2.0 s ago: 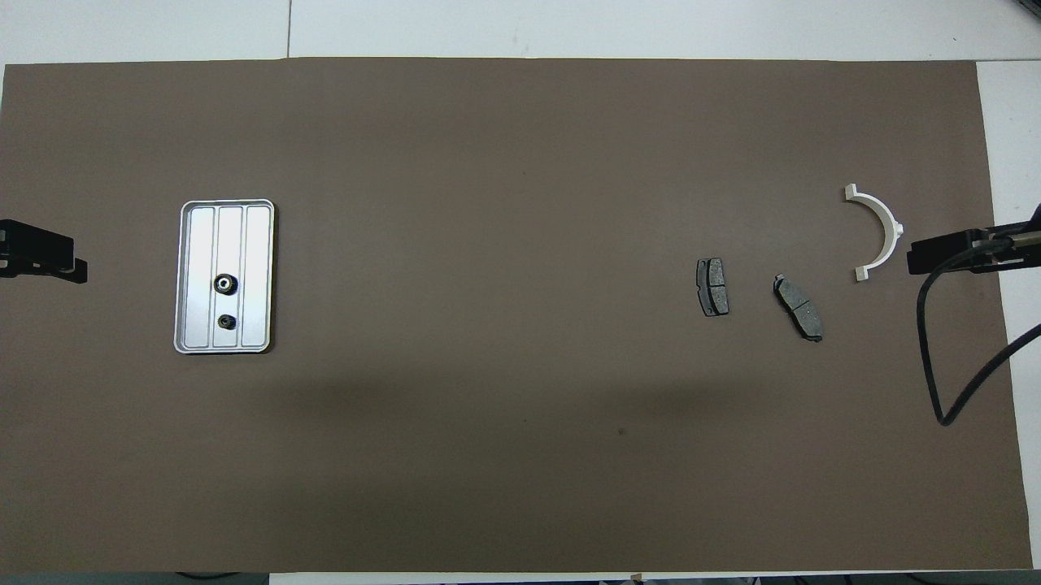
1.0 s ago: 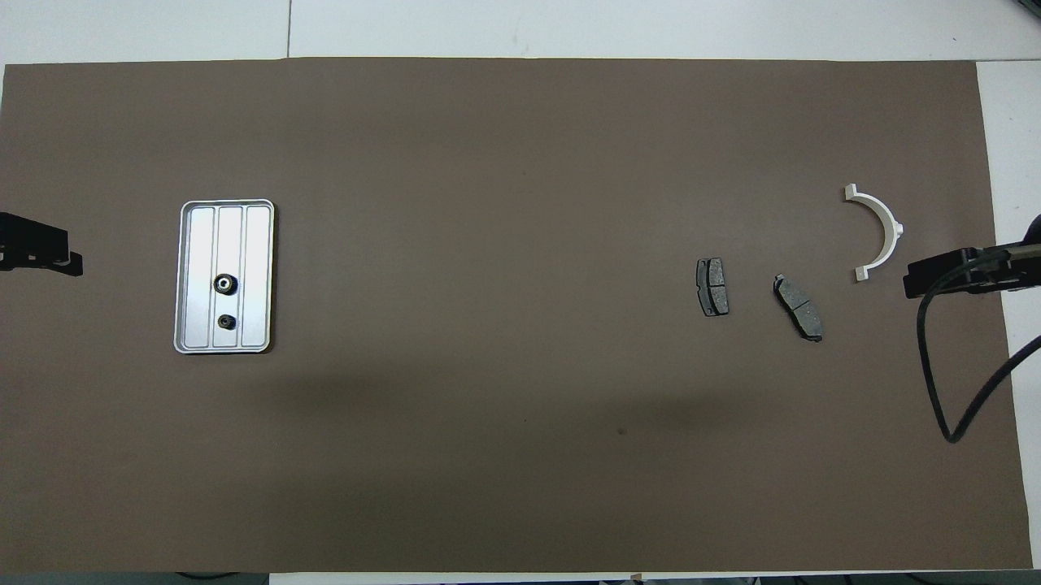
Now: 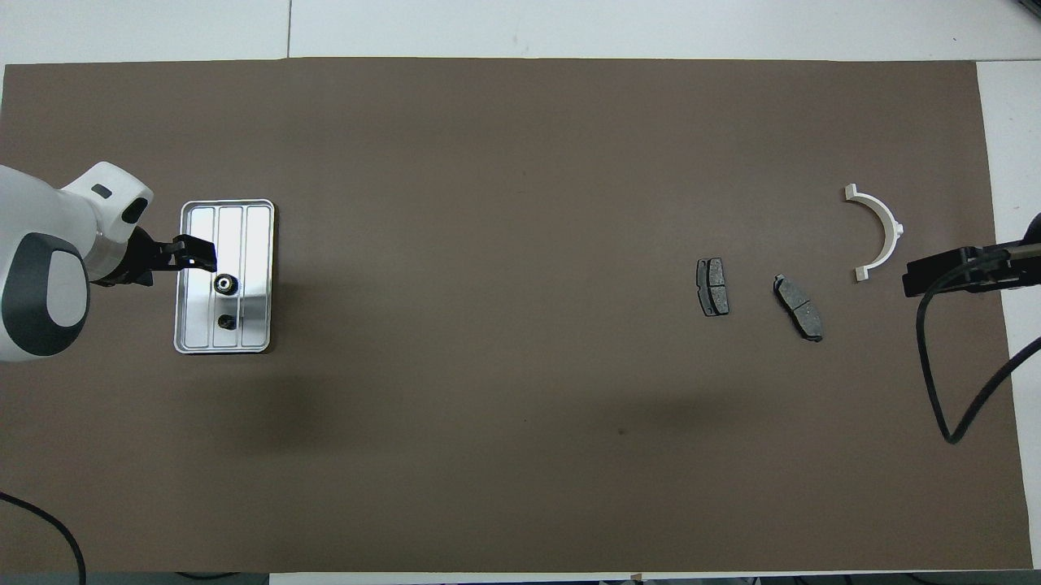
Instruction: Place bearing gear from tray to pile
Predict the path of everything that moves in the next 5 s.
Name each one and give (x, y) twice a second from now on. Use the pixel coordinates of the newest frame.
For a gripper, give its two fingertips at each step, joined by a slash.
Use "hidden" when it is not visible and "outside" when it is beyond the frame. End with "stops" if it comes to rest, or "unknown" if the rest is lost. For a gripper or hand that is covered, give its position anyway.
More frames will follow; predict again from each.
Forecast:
larger black bearing gear with silver centre: (226, 284) (226, 284) (226, 284) (226, 284) (291, 259) hidden hidden (457, 296) stops
robot's left gripper: (209, 263)/(150, 277) (226, 268)/(183, 277) (242, 277)/(202, 285) (235, 278)/(211, 283) (251, 248)/(232, 256) (430, 263)/(412, 275) (462, 281)/(445, 292) (464, 286)/(446, 298) (382, 263)/(327, 289) (266, 285)/(207, 295) (249, 306)/(208, 311)
robot's right gripper: (1008, 277)/(912, 285) (1010, 276)/(914, 283) (1009, 269)/(912, 277) (984, 261)/(888, 273) (985, 260)/(889, 273) (995, 260)/(897, 272) (1006, 261)/(906, 272) (1009, 259)/(908, 270) (1007, 249)/(906, 261) (896, 288)/(803, 281) (729, 305)/(651, 282)

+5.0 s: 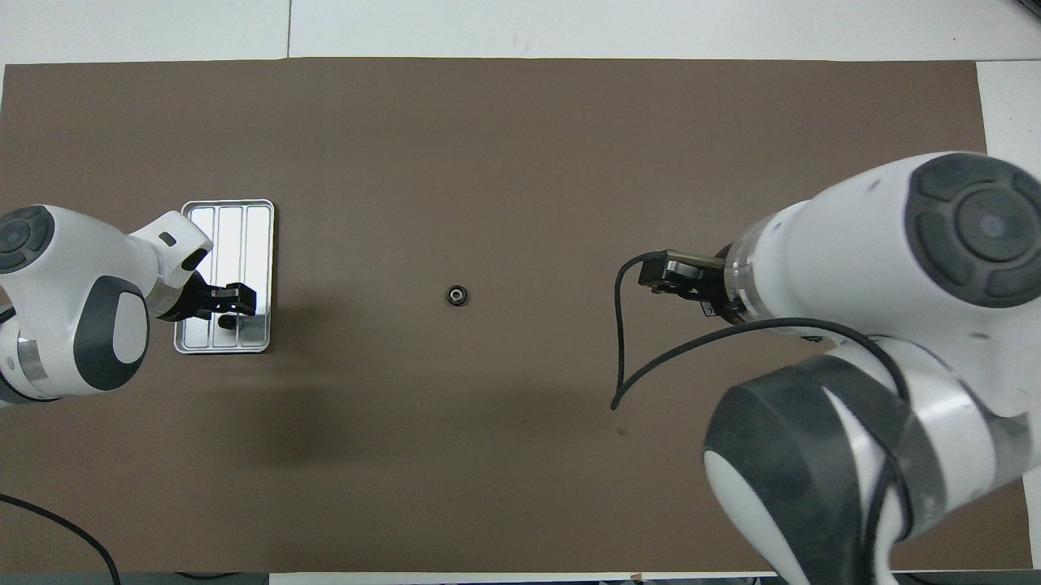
smaller black bearing gear: (226, 322) (226, 322) (226, 322) (226, 322) (223, 320) (203, 311) (177, 300) (180, 299) (196, 292) (210, 286) hidden
robot's left gripper: (250, 306)/(209, 310) (238, 310)/(202, 315) (244, 317)/(209, 322) (243, 318)/(211, 322) (235, 320)/(221, 322) (206, 306)/(191, 308) (186, 300)/(170, 303) (187, 300)/(172, 303) (195, 293)/(179, 298) (226, 277)/(211, 283) (378, 263)/(366, 271)
robot's right gripper: (738, 305)/(659, 283) (604, 311)/(539, 284) (526, 313)/(470, 287) (500, 300)/(448, 275) (486, 309)/(435, 287) (483, 300)/(434, 278) (482, 307)/(436, 287) (468, 303)/(443, 292) (465, 302)/(446, 294) (521, 261)/(501, 254) (694, 184)/(668, 185)

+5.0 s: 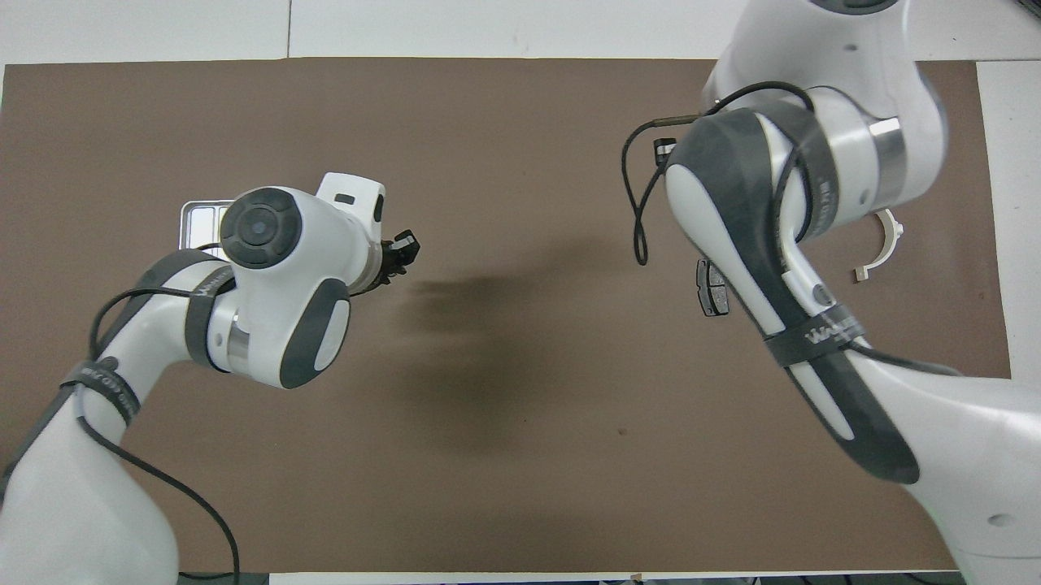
robot's left gripper: (393, 265)/(381, 273) (440, 266)/(429, 274) (448, 272)/(430, 283) (373, 222)/(323, 259) (129, 274)/(50, 315) (102, 249)/(21, 285) (110, 257)/(28, 288) (92, 269)/(5, 298) stops
robot's right gripper: (710, 179)/(684, 181) (784, 174)/(761, 179) (797, 186)/(777, 192) (790, 189)/(771, 194) (794, 191)/(756, 200) (670, 230)/(607, 215) (551, 289)/(495, 262) (494, 294)/(442, 269) (474, 289)/(423, 266) (473, 290)/(424, 268) (460, 284)/(433, 272)

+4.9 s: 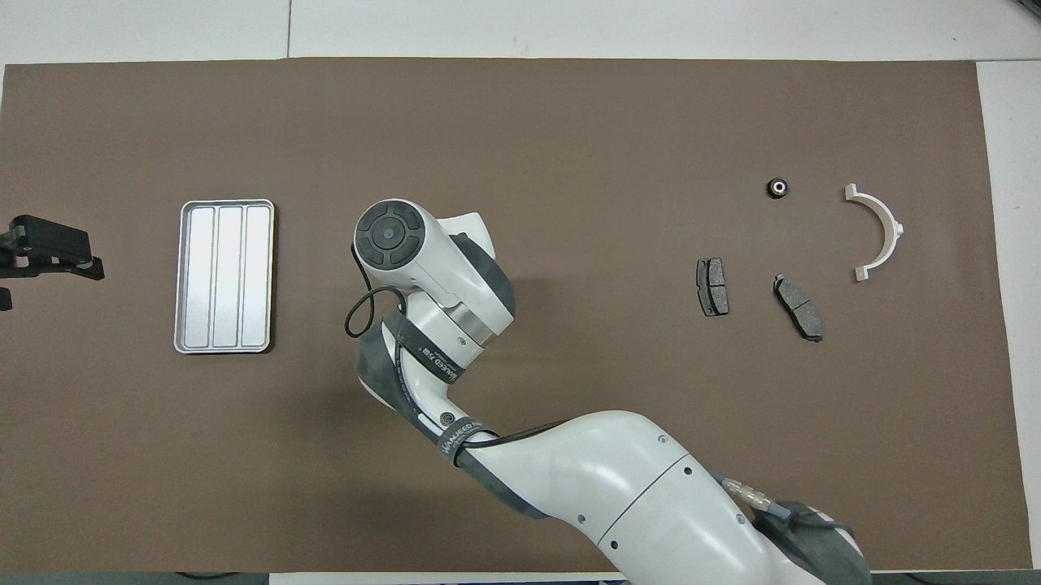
robot's right gripper: (464, 286)/(429, 270) (452, 281)/(440, 275) (503, 252)/(489, 248) (674, 165)/(657, 166) (726, 165)/(712, 167) (720, 177)/(707, 180) (728, 175)/(697, 181) (761, 162)/(703, 174) (816, 163)/(750, 173) (939, 197)/(854, 208) (1010, 266)/(914, 275)

